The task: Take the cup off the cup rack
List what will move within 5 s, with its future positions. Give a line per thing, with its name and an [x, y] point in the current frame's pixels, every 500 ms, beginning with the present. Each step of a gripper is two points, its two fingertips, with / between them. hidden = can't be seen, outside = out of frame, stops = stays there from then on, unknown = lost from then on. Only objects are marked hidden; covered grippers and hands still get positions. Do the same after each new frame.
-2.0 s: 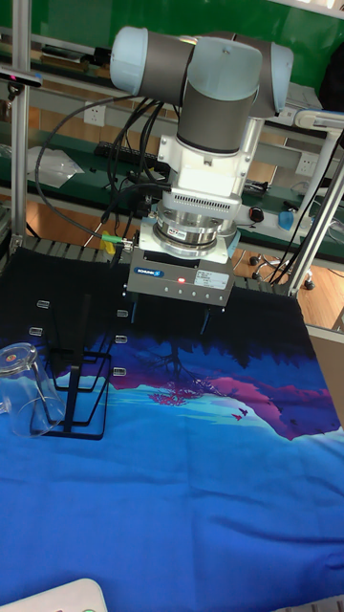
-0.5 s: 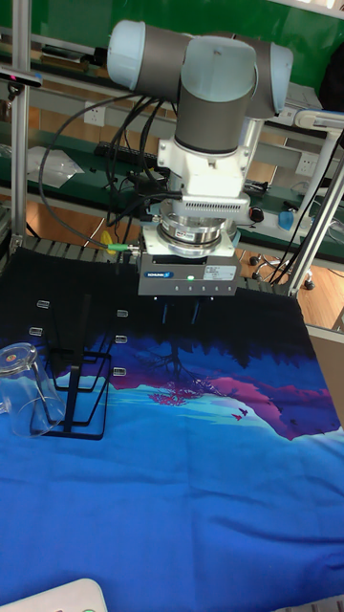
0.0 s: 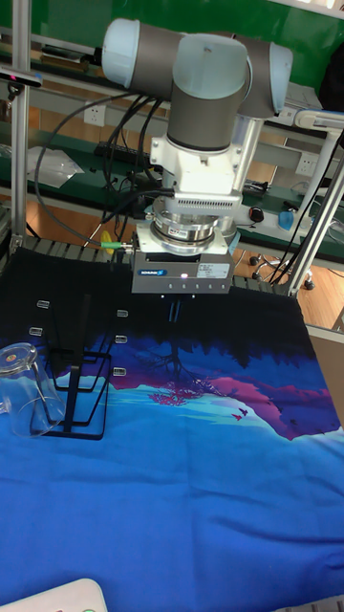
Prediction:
gripper: [170, 322]/[176, 322] [164, 321]/[169, 321] [157, 320]/[162, 320] [152, 320]/[157, 320] [152, 321]/[157, 321] [153, 320]/[159, 320] [155, 317]/[160, 317] [156, 316]/[162, 316] [159, 312]/[165, 312] stops

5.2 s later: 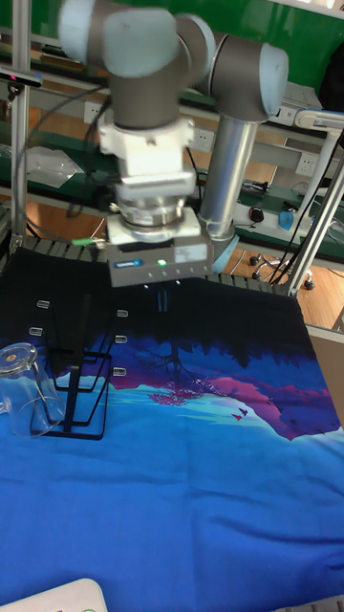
gripper: [160, 311]/[166, 311] [118, 319]/[124, 318] [75, 326]/[82, 326] [33, 334]/[40, 333] [42, 332]/[49, 331] [39, 334]/[46, 333] [14, 343]/[22, 342] [3, 351]/[18, 349] [2, 358]/[28, 353] [1, 364]/[37, 358] [0, 371]/[40, 362]

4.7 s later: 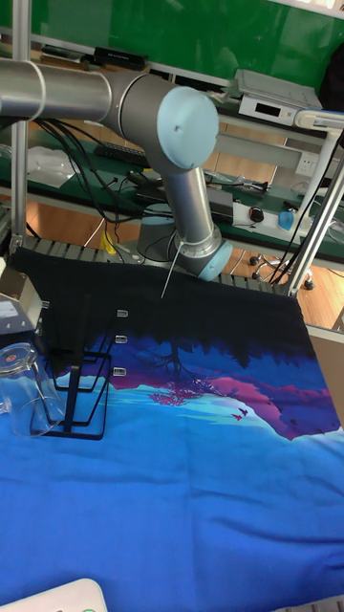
clear glass mug: [28, 390] [28, 390] [28, 390] [28, 390] [28, 390] [28, 390] [28, 390] [26, 381] [24, 372] [21, 362] [17, 351]
gripper: [0, 367]/[41, 360] [0, 374]/[40, 364] [0, 376]/[44, 368] [0, 377]/[49, 373] [0, 378]/[50, 375] [0, 379]/[48, 375] [0, 380]/[42, 373] [0, 373]/[39, 363] [0, 363]/[38, 351] [0, 354]/[36, 340] [0, 341]/[30, 328]

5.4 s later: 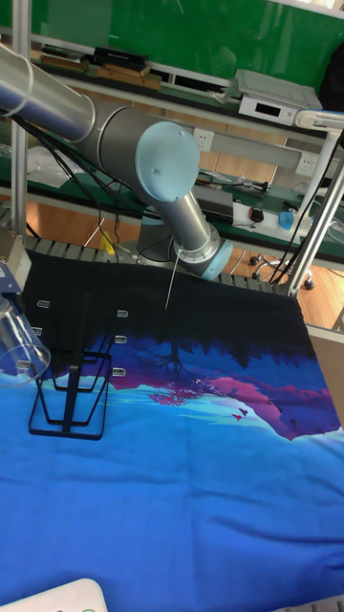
clear glass mug: [13, 343] [13, 343] [12, 338] [12, 333] [22, 327] [41, 322] [59, 317] [65, 315] [67, 313] stops
gripper: [0, 331]/[25, 317] [0, 331]/[25, 317] [0, 324]/[25, 313] [0, 316]/[25, 307] [8, 308]/[41, 303] [22, 300]/[66, 300] [36, 292]/[92, 297] [42, 289]/[99, 295] [44, 286]/[102, 293] stops

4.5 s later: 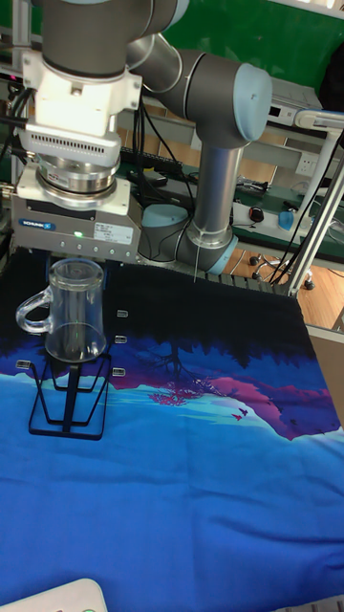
clear glass mug: [70, 311] [68, 311] [65, 312] [85, 315] [119, 319] [151, 326] [179, 350] [200, 369] [195, 375] [189, 381] [185, 386]
gripper: [47, 284]/[105, 290] [45, 284]/[103, 291] [43, 285]/[101, 291] [64, 287]/[121, 294] [99, 290]/[155, 298] [133, 298]/[187, 308] [162, 325]/[212, 334] [185, 346]/[231, 355] [181, 353]/[225, 362] [177, 359]/[218, 368] [174, 365]/[213, 373]

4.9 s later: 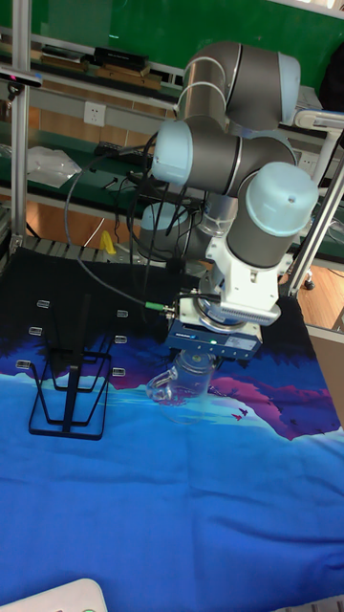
clear glass mug: [185, 386] [185, 386] [186, 387] [186, 387] [193, 388] [200, 389] [203, 389] [203, 389] [203, 389] [204, 386] [205, 384]
gripper: [174, 365]/[213, 373] [175, 366]/[213, 374] [175, 367]/[213, 374] [175, 369]/[213, 374] [179, 369]/[221, 374] [184, 368]/[230, 373] [191, 367]/[239, 372] [197, 367]/[246, 370] [203, 391]/[253, 394] [200, 385]/[249, 388] [198, 378]/[245, 382]

